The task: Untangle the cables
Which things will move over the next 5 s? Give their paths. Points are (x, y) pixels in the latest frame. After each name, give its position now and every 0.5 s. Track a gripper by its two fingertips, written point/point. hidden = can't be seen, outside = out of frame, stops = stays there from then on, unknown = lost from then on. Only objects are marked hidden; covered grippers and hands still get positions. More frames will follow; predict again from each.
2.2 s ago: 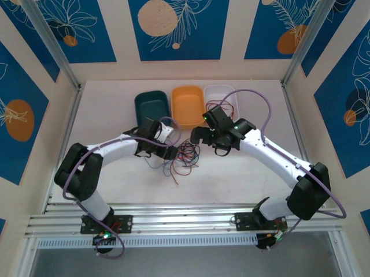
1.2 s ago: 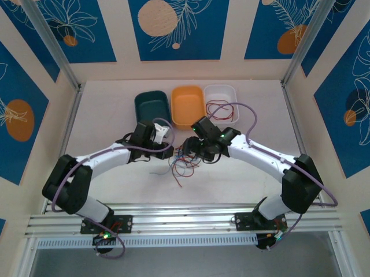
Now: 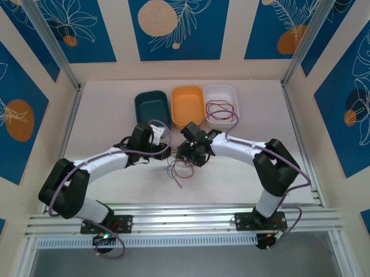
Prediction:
red cable: (184, 167) (191, 167) (199, 163) (210, 147) (216, 129) (218, 120) (219, 111) (220, 107) (219, 109) (218, 111) (219, 112)
robot's left gripper: (170, 151)/(171, 151) (170, 150)/(170, 150) (168, 150)/(169, 150) (167, 152)/(168, 152) (165, 155)/(168, 155) (160, 151)/(172, 152) (152, 147)/(169, 150) (149, 150)/(167, 152) stops
robot's right gripper: (181, 158)/(192, 162) (190, 163)/(192, 164) (202, 156)/(202, 156) (214, 138)/(214, 138) (222, 115)/(222, 115) (229, 96)/(229, 96) (227, 89)/(228, 89) (222, 93)/(222, 93) (217, 92)/(217, 92) (213, 101)/(214, 101) (213, 108)/(219, 107)

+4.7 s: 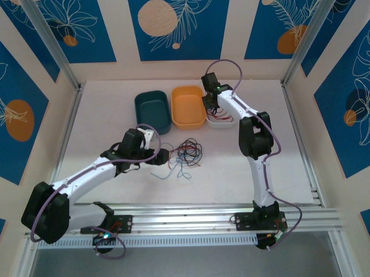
red cable: (183, 155) (183, 155) (183, 155) (183, 155) (183, 155) (183, 155) (180, 149) (179, 148) (179, 147) (179, 146) (178, 143)
black cable: (190, 151) (190, 151) (190, 151) (190, 151) (190, 151) (190, 151) (187, 150) (185, 150) (185, 150) (184, 149) (182, 148)
robot's left gripper: (149, 151)/(166, 154) (149, 151)/(166, 154) (149, 151)/(166, 154) (151, 154)/(167, 156) (164, 151)/(172, 153) (171, 154)/(172, 155) (167, 143)/(167, 143) (164, 143)/(164, 143) (166, 141)/(166, 141) (166, 142)/(166, 142) (165, 143)/(165, 143)
robot's right gripper: (214, 104)/(216, 104) (211, 107)/(220, 105) (213, 102)/(224, 102) (197, 128)/(211, 129) (195, 129)/(215, 131) (199, 128)/(219, 132) (197, 133)/(216, 136) (193, 144)/(204, 142) (189, 148)/(200, 145) (185, 141)/(194, 138) (191, 133)/(196, 131)

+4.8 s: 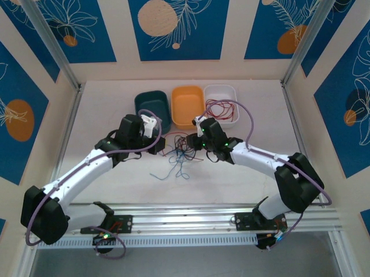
red cable: (179, 145) (178, 140) (177, 136) (176, 134) (175, 134) (175, 131) (176, 124) (181, 124) (185, 125) (194, 121) (209, 112)
black cable: (184, 148) (180, 148) (177, 149) (176, 149) (174, 149) stops
robot's left gripper: (166, 143)/(166, 143) (166, 138)/(166, 138) (169, 125)/(169, 125) (167, 125)/(167, 125) (164, 128)/(164, 128) (165, 127)/(165, 127) (165, 115)/(165, 115) (164, 110)/(164, 110) (164, 110)/(164, 110) (182, 130)/(182, 130) (178, 127)/(191, 130)
robot's right gripper: (189, 138)/(194, 136) (193, 130)/(200, 128) (188, 144)/(197, 139) (180, 139)/(188, 134) (183, 129)/(185, 129) (184, 133)/(191, 129) (176, 131)/(189, 124) (179, 116)/(187, 112) (189, 115)/(189, 115) (196, 111)/(197, 111) (214, 99)/(215, 99)

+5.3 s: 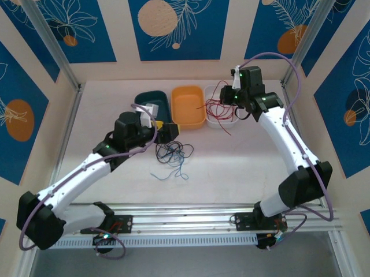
robot's left gripper: (163, 123)/(178, 126) (146, 129)/(164, 131) (144, 130)/(162, 131) (143, 132)/(161, 133) (142, 133)/(160, 133) (141, 135)/(160, 135) (142, 135)/(160, 135) (143, 134)/(160, 134) (145, 136)/(163, 135) stops
robot's right gripper: (223, 94)/(224, 94) (227, 92)/(228, 92) (227, 95)/(228, 95) (227, 96)/(227, 96) (223, 96)/(223, 96) (218, 108)/(218, 108) (218, 95)/(226, 97) (228, 111)/(236, 112) (242, 114)/(251, 118) (238, 117)/(245, 121) (238, 115)/(242, 119)

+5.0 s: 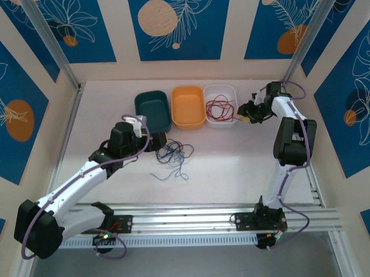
robot's right gripper: (238, 115)/(242, 119) (234, 119)/(238, 121) (233, 123)/(237, 126) (233, 124)/(238, 126) (233, 121)/(234, 121) (225, 109)/(225, 109) (213, 107)/(213, 107) (215, 112)/(220, 115) (228, 103)/(234, 105) (234, 94)/(240, 96) (234, 90)/(238, 91)

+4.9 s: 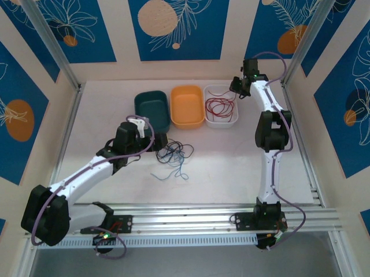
red cable: (221, 102) (221, 102) (221, 103) (220, 107) (220, 110) stops
robot's left gripper: (148, 138)/(165, 137) (149, 138)/(165, 136) (149, 138)/(165, 136) (149, 137)/(165, 136) (150, 137)/(166, 135) (150, 137)/(166, 135) (143, 142)/(160, 138) (139, 152)/(156, 147) (141, 155)/(158, 149) (141, 155)/(158, 148) (139, 148)/(156, 143)
robot's right gripper: (234, 88)/(238, 90) (234, 91)/(237, 92) (234, 93)/(234, 93) (228, 104)/(228, 104) (230, 116)/(230, 116) (229, 107)/(237, 108) (215, 116)/(225, 117) (191, 157)/(203, 156) (181, 180)/(194, 173) (183, 176)/(187, 174) (185, 155)/(185, 155)

